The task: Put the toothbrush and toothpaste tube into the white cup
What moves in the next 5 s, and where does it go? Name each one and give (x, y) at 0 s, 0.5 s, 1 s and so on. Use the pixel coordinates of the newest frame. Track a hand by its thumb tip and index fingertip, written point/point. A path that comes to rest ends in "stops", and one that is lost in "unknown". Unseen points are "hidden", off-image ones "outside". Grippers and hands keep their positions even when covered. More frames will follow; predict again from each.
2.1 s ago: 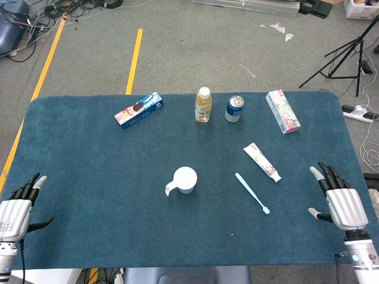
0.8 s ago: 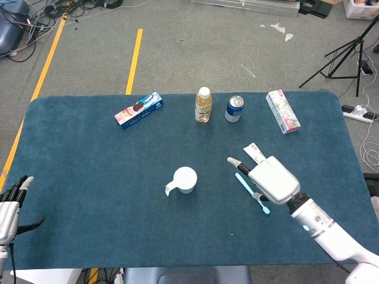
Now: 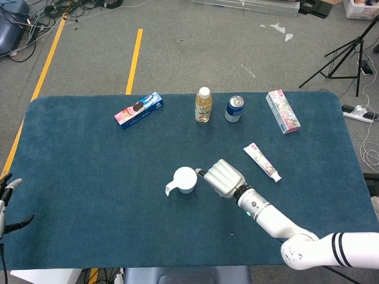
white cup with handle: (184, 180) (184, 180) (184, 180) (184, 180) (184, 180) (183, 180) (186, 181) (195, 181) (210, 187) (222, 199) (226, 196)
left robot hand: (34, 215)/(21, 180) (32, 215)/(22, 188) (28, 216)/(19, 193) (25, 216)/(16, 198) (24, 217)/(14, 201) (22, 217)/(11, 202) (22, 217)/(11, 202) (23, 218)/(13, 202) (26, 218)/(17, 202) (29, 219)/(20, 203) (30, 219)/(21, 203)
right robot hand: (216, 191)/(197, 170) (208, 193)/(191, 176) (202, 192)/(186, 176) (197, 190)/(183, 176) (196, 189)/(184, 176) (195, 188)/(186, 178) (198, 188)/(190, 179) (206, 189)/(198, 180) (221, 196)/(212, 186) (235, 205)/(226, 197) (236, 207)/(230, 198)

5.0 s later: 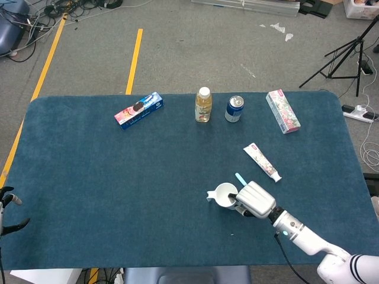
white cup with handle: (226, 196) (233, 201) (240, 204) stops
right robot hand: (235, 206)/(229, 198) (242, 212)/(239, 204) (249, 215)/(246, 209) (253, 218)/(244, 206) (258, 222)/(243, 204) (273, 224)/(258, 205) (286, 219)/(272, 204) (291, 214)/(277, 206) (283, 214)/(271, 208) (277, 214)/(264, 210) (274, 213)/(262, 210)

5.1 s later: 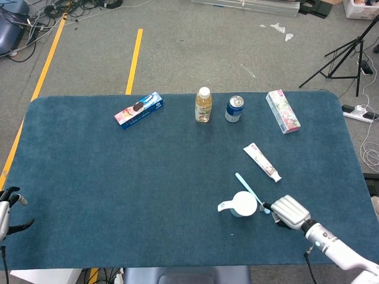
light blue toothbrush: (252, 193) (258, 188) stops
right robot hand: (273, 213)/(261, 209) (280, 205)/(269, 200) (282, 202)/(271, 196) (280, 207)/(269, 203) (283, 207)/(272, 203) (289, 199)/(277, 194) (290, 195)/(278, 188) (280, 191)/(272, 178) (268, 187)/(261, 172) (259, 187)/(252, 174) (252, 189)/(246, 178)

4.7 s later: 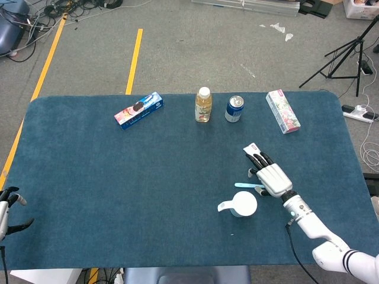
light blue toothbrush: (259, 186) (259, 186) (259, 186) (259, 186) (259, 184) (261, 183) (267, 184) (271, 184) (271, 181) (268, 180) (264, 185)
right robot hand: (256, 188)/(249, 176) (250, 190)/(244, 179) (247, 190)/(242, 180) (246, 189)/(242, 180) (246, 188)/(243, 182) (249, 188)/(246, 182) (254, 189)/(251, 182) (259, 188)/(256, 182) (264, 187)/(261, 180) (265, 187)/(261, 180) (265, 192)/(261, 185)

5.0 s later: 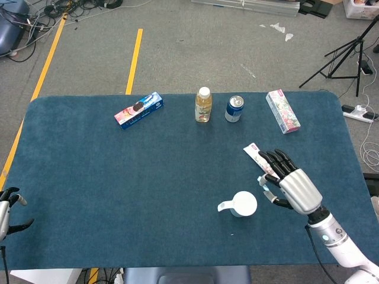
light blue toothbrush: (264, 185) (265, 197) (257, 205) (251, 207) (244, 206) (239, 208) stops
right robot hand: (265, 192)/(261, 185) (268, 208)/(265, 199) (259, 214)/(255, 206) (252, 215)/(248, 207) (249, 212)/(242, 201) (253, 208)/(242, 190) (279, 189)/(272, 166) (297, 179)/(295, 152) (291, 184)/(291, 158) (283, 189)/(283, 164) (274, 195)/(273, 171)

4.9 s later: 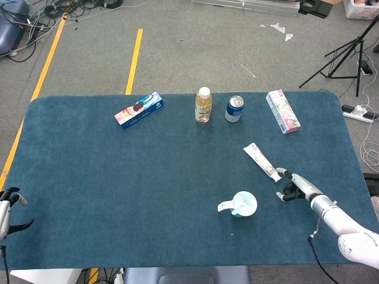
white toothpaste tube: (262, 162) (253, 166) stops
left robot hand: (34, 219)/(26, 204) (34, 219)/(26, 204) (34, 220)/(27, 205) (35, 220)/(27, 205) (35, 220)/(27, 205) (33, 216)/(25, 202) (31, 212)/(22, 198) (28, 210)/(19, 196) (26, 209)/(17, 196) stops
right robot hand: (277, 193)/(277, 169) (263, 203)/(259, 177) (267, 202)/(258, 181) (283, 186)/(274, 169) (276, 176)/(265, 160) (270, 178)/(258, 164) (269, 176)/(256, 165) (266, 176)/(252, 166) (260, 177)/(245, 167) (257, 178)/(241, 169) (255, 179)/(240, 171)

